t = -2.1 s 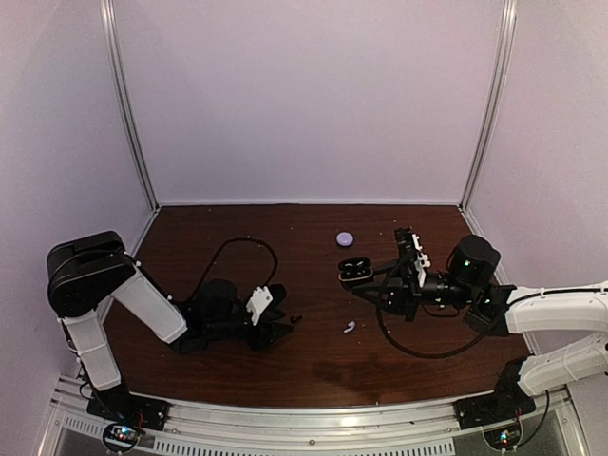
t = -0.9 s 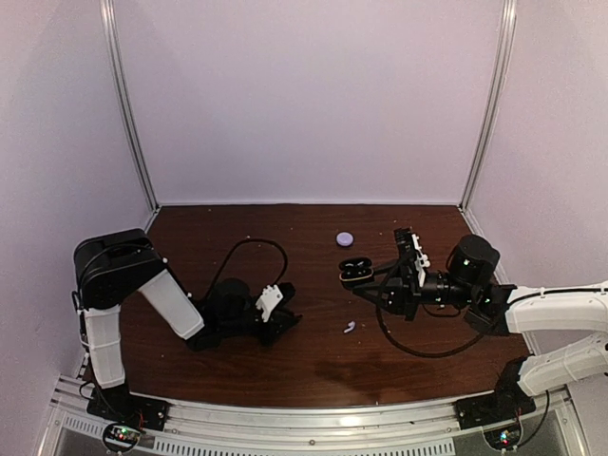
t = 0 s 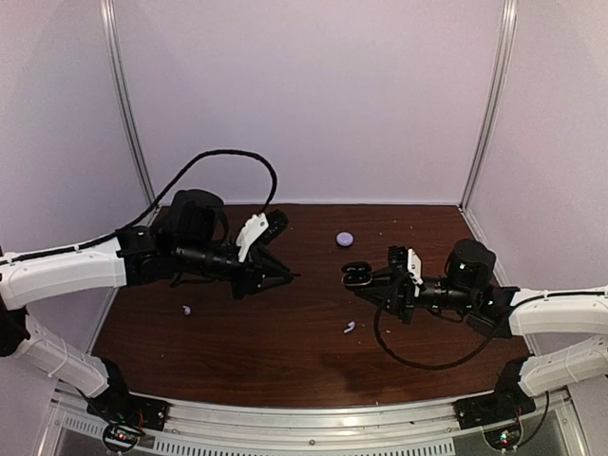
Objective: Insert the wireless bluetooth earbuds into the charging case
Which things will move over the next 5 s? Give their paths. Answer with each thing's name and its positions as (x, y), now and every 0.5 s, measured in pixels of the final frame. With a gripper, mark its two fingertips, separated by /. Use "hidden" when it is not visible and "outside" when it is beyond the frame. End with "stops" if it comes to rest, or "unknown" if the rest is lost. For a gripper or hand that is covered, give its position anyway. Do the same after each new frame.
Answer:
black earbud: (295, 276) (306, 278) (315, 275) (323, 271) hidden hidden hidden hidden hidden hidden hidden
black charging case: (356, 275) (349, 281) (342, 275) (339, 271) (338, 272) (337, 273) (336, 274) (334, 275) (336, 275) (339, 273) (345, 270)
robot's left gripper: (288, 273)/(291, 279) (301, 272)/(303, 279) (307, 274)/(310, 280) (315, 268)/(318, 273) (326, 270)/(329, 275) (329, 275)/(332, 280) (331, 277)/(334, 282) (330, 278)/(334, 284) (331, 274)/(337, 285) (331, 275)/(338, 286) (324, 251)/(337, 270)
robot's right gripper: (355, 291)/(357, 282) (346, 298)/(348, 289) (338, 288)/(343, 278) (335, 279)/(341, 269) (333, 281)/(339, 271) (332, 282)/(337, 272) (331, 284)/(336, 275) (329, 287)/(334, 277) (329, 285)/(334, 276) (333, 286)/(338, 277) (336, 289)/(342, 280)

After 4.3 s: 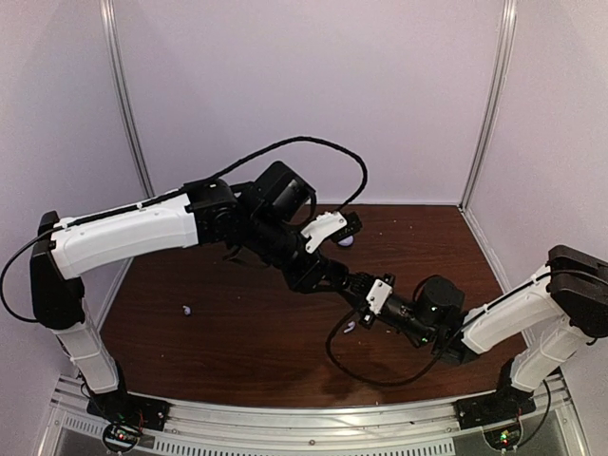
black charging case: (337, 275) (343, 271) (350, 267) (356, 264) (322, 268) (295, 278) (289, 274) stops
robot's left gripper: (330, 276)/(337, 287) (328, 265)/(337, 280) (295, 215)/(319, 250) (287, 209)/(316, 238) (242, 226)/(274, 233) (232, 230)/(264, 233) (229, 232)/(262, 235) stops
robot's right gripper: (331, 286)/(337, 276) (335, 287)/(340, 278) (345, 282)/(350, 273) (353, 274)/(357, 267) (322, 277)/(326, 272) (293, 286)/(297, 283) (289, 278)/(294, 276) (295, 270)/(308, 265) (330, 237)/(344, 234) (340, 233)/(357, 229) (337, 240)/(353, 235)

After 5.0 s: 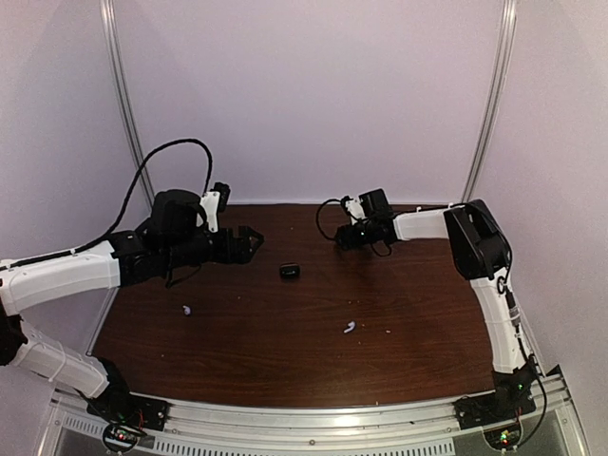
robot's left gripper: (229, 236)/(261, 238) (228, 235)/(261, 237) (228, 235)/(261, 237) (226, 235)/(254, 234) (266, 256)/(278, 259) (293, 264)/(299, 273) (306, 265)/(311, 275) (317, 270)/(322, 278) (321, 274)/(323, 278) (322, 273)/(324, 276) (312, 270)/(313, 272)
robot's right gripper: (337, 240)/(353, 235) (336, 239)/(351, 234) (341, 243)/(353, 239) (346, 258)/(357, 249) (324, 278)/(333, 257) (320, 284)/(332, 261) (317, 289)/(328, 266) (314, 286)/(326, 263) (314, 283)/(327, 261) (317, 284)/(333, 256) (332, 293)/(350, 260)

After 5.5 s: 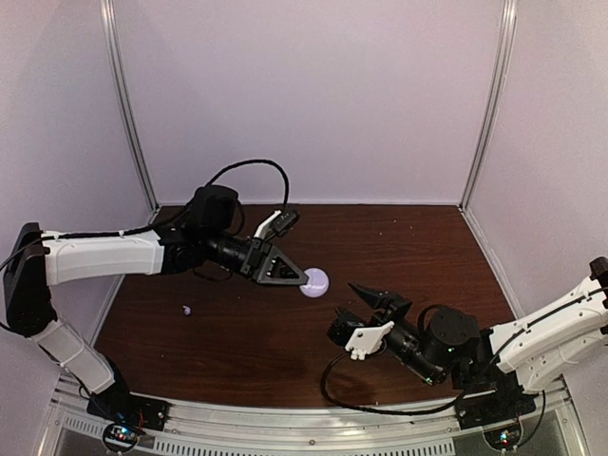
lavender charging case: (314, 282) (314, 287) (317, 289) (321, 291) (321, 289) (321, 287) (321, 288) (325, 281) (335, 253) (350, 224) (346, 222)
robot's left gripper: (306, 282)/(306, 281) (306, 288)/(306, 286) (309, 289)/(309, 286) (313, 293)/(314, 290) (313, 291)/(314, 288) (313, 290)/(314, 287) (313, 293)/(314, 290) (307, 295)/(313, 285) (255, 227)/(265, 227) (239, 209)/(257, 236) (290, 216)/(310, 266)
robot's right gripper: (338, 309)/(350, 286) (333, 305)/(342, 289) (328, 301)/(335, 289) (320, 304)/(324, 295) (320, 301)/(323, 293) (320, 296)/(324, 288) (320, 292)/(322, 286) (322, 287)/(324, 282) (328, 263)/(334, 255) (351, 223)/(357, 217) (339, 228)/(341, 226)

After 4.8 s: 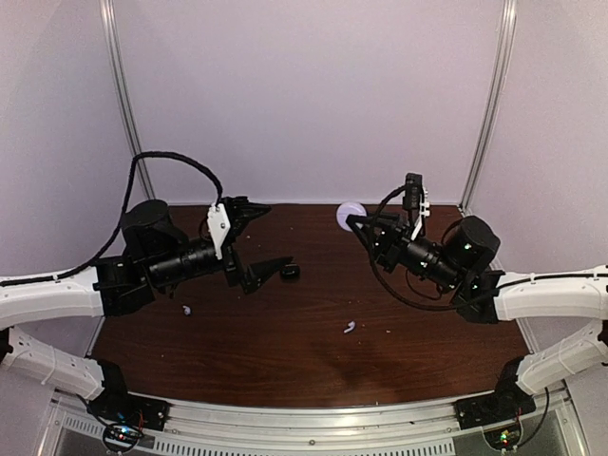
lavender charging case: (351, 217) (337, 231) (330, 237) (327, 238) (325, 236) (324, 233) (324, 233) (325, 233) (335, 231) (339, 242) (343, 247)
robot's left gripper: (269, 209)/(291, 257) (303, 214)/(321, 260) (320, 222)/(332, 263) (320, 226)/(329, 257) (318, 225)/(328, 253) (316, 221)/(326, 249) (316, 221)/(326, 249) (316, 223)/(326, 251) (296, 213)/(321, 265) (309, 211)/(329, 250) (318, 216)/(333, 244)
robot's right gripper: (348, 219)/(351, 216) (335, 233)/(336, 231) (326, 240)/(327, 239) (323, 243)/(323, 242) (320, 247)/(321, 244) (324, 241)/(324, 239) (325, 239)/(325, 238) (323, 243)/(323, 242) (338, 238)/(339, 236) (345, 251)/(346, 246) (344, 257)/(345, 251)

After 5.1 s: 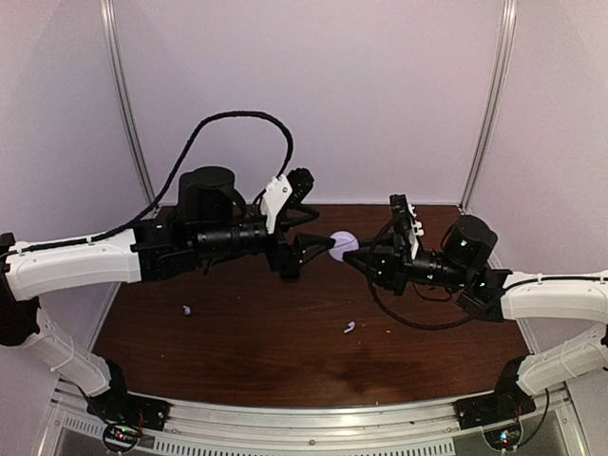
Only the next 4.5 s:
lavender charging case: (344, 246) (343, 251) (341, 255) (340, 256) (336, 261) (341, 268) (358, 267) (370, 264) stops
robot's left gripper: (317, 214)/(332, 241) (303, 210)/(317, 238) (321, 226)/(330, 256) (328, 230)/(336, 258) (326, 231)/(334, 255) (317, 217)/(327, 240) (288, 216)/(300, 232) (324, 280)/(334, 291) (352, 316)/(360, 328) (350, 319)/(353, 325)
robot's right gripper: (344, 257)/(345, 251) (344, 262)/(345, 256) (342, 265)/(343, 259) (341, 265)/(341, 259) (340, 268)/(341, 262) (343, 278)/(343, 270) (363, 281)/(363, 272) (373, 279)/(373, 270) stops

